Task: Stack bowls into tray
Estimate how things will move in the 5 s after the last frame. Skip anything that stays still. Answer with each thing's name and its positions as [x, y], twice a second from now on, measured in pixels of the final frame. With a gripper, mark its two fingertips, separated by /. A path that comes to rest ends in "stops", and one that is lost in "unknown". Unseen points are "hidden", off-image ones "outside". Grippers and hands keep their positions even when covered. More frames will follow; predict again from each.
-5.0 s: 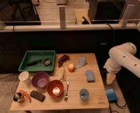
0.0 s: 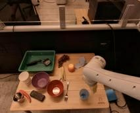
robot's right gripper: [93, 91]/[81, 77] [91, 93]/[79, 79] [91, 96]/[78, 82] [91, 99]/[78, 85] [92, 101]/[78, 87] [93, 102]/[80, 89] [94, 102]/[81, 89] [95, 102]/[81, 89] [96, 102]/[82, 90] [96, 103]/[83, 90] [95, 102]/[84, 92]

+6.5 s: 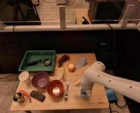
red bowl: [55, 88] [55, 87] [55, 86] [55, 85] [54, 84] [54, 83] [54, 82] [54, 81] [53, 78] [53, 76] [53, 74]
robot's right gripper: [88, 95]/[74, 85] [77, 90]/[62, 83] [71, 93]/[56, 88] [69, 95]/[55, 91] [67, 95]/[58, 92] [63, 93]/[62, 92] [62, 88]/[61, 88] [61, 83]/[60, 83] [61, 80]/[60, 80] [60, 78]/[59, 78] [59, 76]/[59, 76]

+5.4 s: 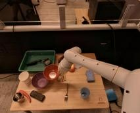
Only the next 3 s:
red bowl: [52, 72] [47, 74] [42, 77] [40, 79] [42, 81] stops
robot's right gripper: [59, 75]/[57, 75] [51, 75]/[50, 75] [49, 78]/[40, 78] [53, 78]/[38, 78] [54, 78]/[39, 78] [54, 79]/[40, 79] [54, 81]/[41, 81]

